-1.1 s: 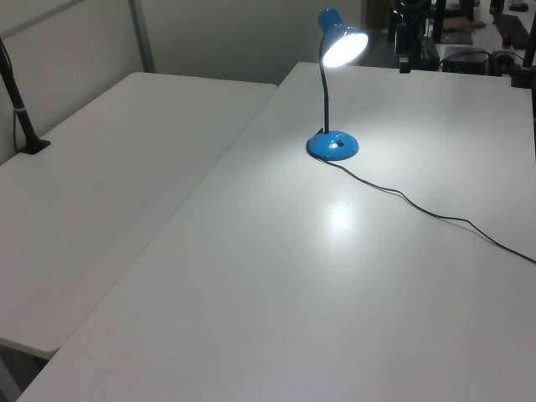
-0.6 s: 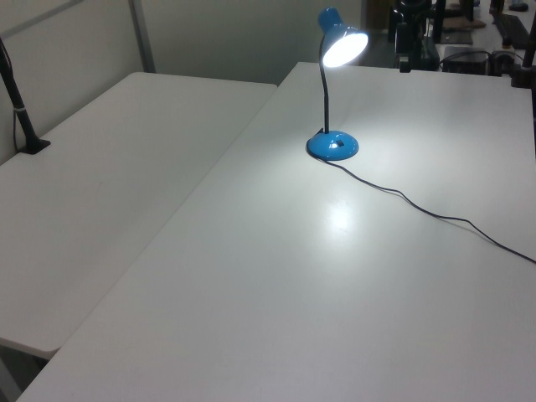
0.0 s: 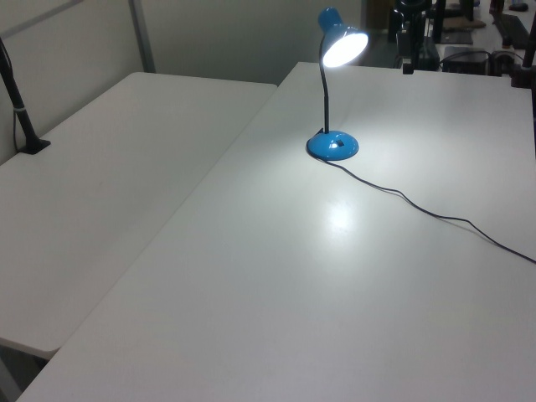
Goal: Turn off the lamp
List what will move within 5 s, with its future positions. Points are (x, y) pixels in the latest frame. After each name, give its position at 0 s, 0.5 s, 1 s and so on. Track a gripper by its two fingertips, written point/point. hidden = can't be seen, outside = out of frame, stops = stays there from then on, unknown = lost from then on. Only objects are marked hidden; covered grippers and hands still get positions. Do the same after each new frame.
gripper: (413, 67)/(408, 74) (397, 87)/(397, 88) (373, 118)/(372, 118) (354, 128)/(353, 128) (351, 140)/(351, 140) (344, 139)/(344, 139) (339, 142)/(339, 142) (340, 143)/(339, 143) (341, 145)/(341, 145) (345, 148)/(345, 148) (346, 136)/(346, 136)

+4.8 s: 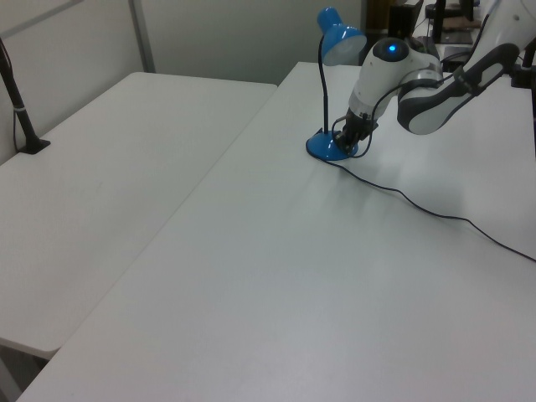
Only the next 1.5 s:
gripper: (347, 150)/(347, 150) (360, 124)/(349, 128) (400, 91)/(380, 106) (406, 68)/(391, 81)

